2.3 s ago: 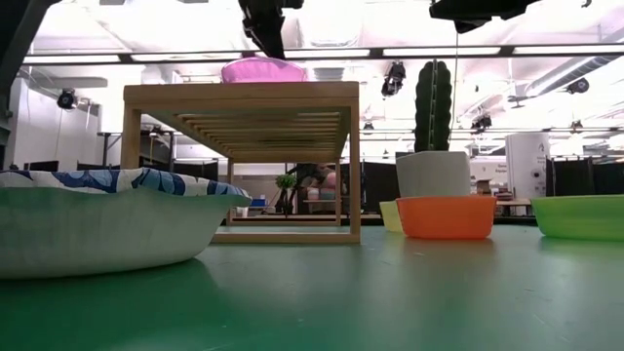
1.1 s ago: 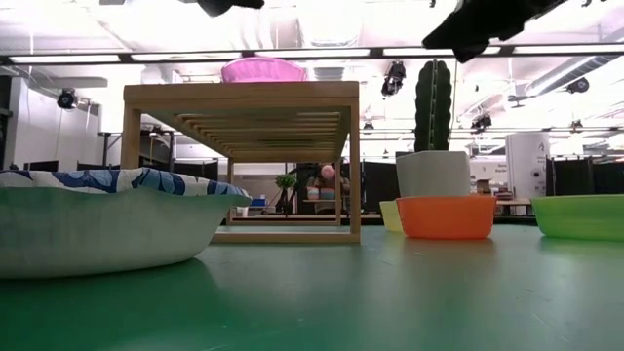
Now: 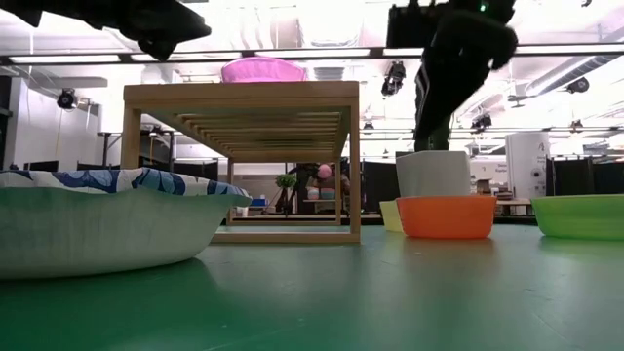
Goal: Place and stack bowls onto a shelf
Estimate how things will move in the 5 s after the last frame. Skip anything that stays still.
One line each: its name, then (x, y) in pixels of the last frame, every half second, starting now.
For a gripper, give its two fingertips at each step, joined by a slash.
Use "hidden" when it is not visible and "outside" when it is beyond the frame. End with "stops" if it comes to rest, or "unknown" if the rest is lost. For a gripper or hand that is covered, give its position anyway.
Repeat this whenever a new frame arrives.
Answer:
orange bowl: (447, 216) (444, 212) (441, 208) (401, 54) (320, 4) (294, 18) (269, 32) (269, 54) (268, 67) stops
robot's right gripper: (413, 141)/(412, 142) (433, 210)/(430, 205) (433, 209)/(433, 209) (388, 46)/(388, 46) outside (267, 6)/(267, 6) (258, 29)/(258, 29) (256, 34)/(263, 32) (306, 5)/(311, 9) (405, 122)/(408, 120) (407, 191)/(409, 189)

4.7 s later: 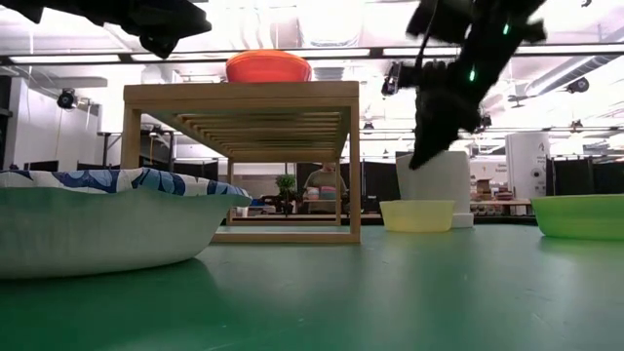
yellow bowl: (417, 215) (417, 215) (413, 147) (395, 75) (331, 7) (312, 25) (295, 36) (278, 51) (270, 60) stops
robot's left gripper: (208, 23)/(204, 16) (211, 18)/(207, 12) (213, 15)/(208, 8) (213, 12)/(209, 5) (214, 11)/(210, 4) (214, 11)/(210, 4) (215, 4)/outside (216, 4)/outside (216, 5)/outside outside outside
robot's right gripper: (407, 166)/(409, 164) (404, 208)/(406, 205) (411, 210)/(411, 210) (380, 61)/(380, 61) outside (286, 22)/(286, 22) (285, 25)/(285, 26) (278, 23)/(283, 25) outside outside (523, 52)/(522, 77)

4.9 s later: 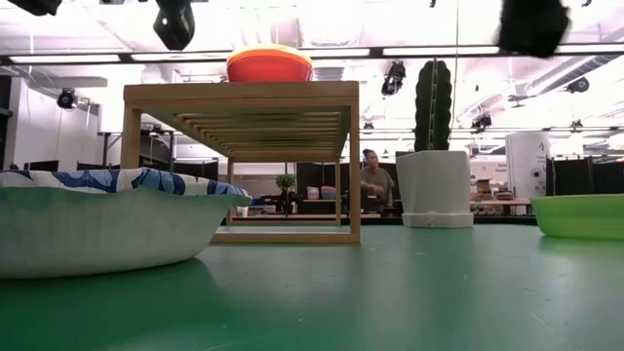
green bowl: (588, 217) (588, 217) (588, 217) (537, 158) (486, 98) (399, 63) (313, 28) (285, 34) (273, 50) (269, 55) (269, 56)
robot's left gripper: outside outside outside outside outside outside outside outside outside outside (58, 71)/(68, 56)
robot's right gripper: (495, 6)/(491, 40) (563, 153)/(569, 149) (543, 202)/(547, 191) (562, 231)/(562, 230) (476, 92)/(476, 92) outside outside (276, 12)/(278, 14) outside outside/(382, 0) outside

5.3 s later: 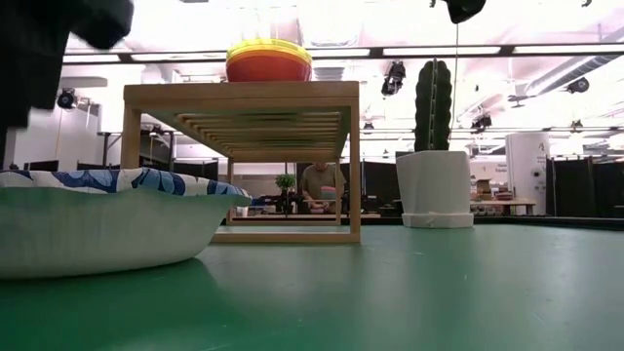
blue-patterned white paper bowl: (97, 223) (97, 223) (86, 218) hidden (267, 16) (275, 56) hidden hidden hidden hidden hidden
robot's left gripper: (17, 122)/(39, 106) (8, 202)/(36, 196) outside outside (239, 15)/(239, 15) (252, 73)/(252, 73) (249, 82)/(254, 78) (251, 74)/(259, 67) (241, 95)/(247, 93) stops
robot's right gripper: outside outside outside outside outside outside/(412, 1) outside/(411, 1) outside/(413, 6) stops

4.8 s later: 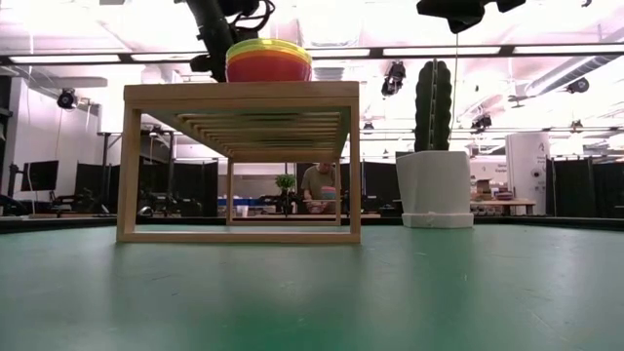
robot's left gripper: (242, 100)/(245, 100) (243, 109)/(246, 109) (234, 85)/(237, 84) (213, 15)/(211, 12) (165, 47)/(163, 44) (147, 85)/(144, 82) (148, 101)/(145, 99) (154, 103)/(154, 103) stops
robot's right gripper: outside/(413, 6) outside/(413, 6) (428, 11)/(417, 19) (445, 22)/(437, 29) (457, 62)/(451, 68) (493, 61)/(486, 68) (492, 88)/(486, 94) (479, 109)/(479, 112) stops

